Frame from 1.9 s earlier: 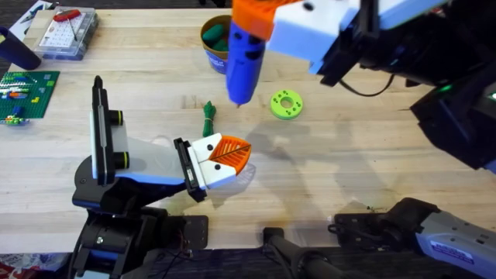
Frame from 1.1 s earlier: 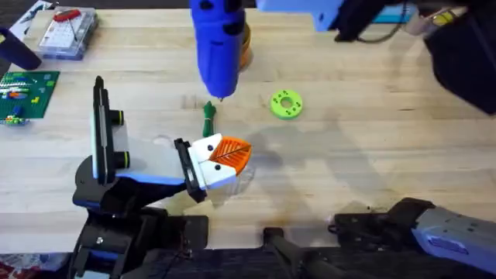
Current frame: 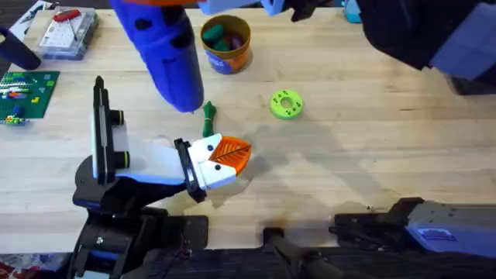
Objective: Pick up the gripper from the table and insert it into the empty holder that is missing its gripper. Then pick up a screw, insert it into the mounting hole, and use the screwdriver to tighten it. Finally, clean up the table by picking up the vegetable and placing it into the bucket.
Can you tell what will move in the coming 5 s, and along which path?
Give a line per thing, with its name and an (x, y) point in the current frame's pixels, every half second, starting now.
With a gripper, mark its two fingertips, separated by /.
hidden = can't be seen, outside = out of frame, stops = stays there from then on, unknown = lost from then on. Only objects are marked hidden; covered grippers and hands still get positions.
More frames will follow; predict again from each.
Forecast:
blue electric screwdriver: (155, 27) (160, 42) (166, 57) (171, 71) (174, 80) (177, 88) (177, 88) (179, 91) stops
robot's right gripper: outside outside (114, 23)/(103, 7) (145, 84)/(137, 72) (157, 98)/(150, 88) (161, 103)/(155, 94) (160, 101)/(155, 92) (162, 103)/(156, 94) stops

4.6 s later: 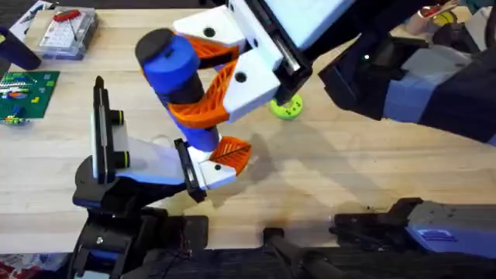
blue electric screwdriver: (181, 91) (181, 91) (181, 91) (181, 92) (181, 92) (182, 75) (192, 41) (240, 42) (306, 39) (343, 46) (362, 66)
robot's right gripper: (163, 102)/(158, 93) (164, 102)/(159, 93) (164, 102)/(159, 93) (165, 103)/(159, 94) (165, 103)/(160, 94) (161, 97)/(156, 88) outside (222, 19)/(223, 15) (289, 31)/(291, 26) (326, 30)/(326, 30) (344, 67)/(344, 67)

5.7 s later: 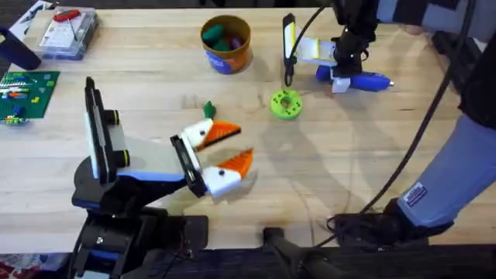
blue electric screwdriver: (354, 78) (354, 78) (354, 78) (354, 78) (354, 78) (354, 78) (354, 78) (354, 78) (349, 84) (340, 95) (330, 106)
robot's left gripper: (245, 133)/(255, 150) (236, 118)/(260, 152) (208, 87)/(245, 109) (176, 68)/(219, 80) (181, 106)/(217, 109) (187, 115)/(221, 115) stops
robot's right gripper: (338, 86)/(337, 69) (338, 47)/(366, 7) (374, 28)/(443, 1) (393, 98)/(457, 88) (389, 105)/(449, 98) stops

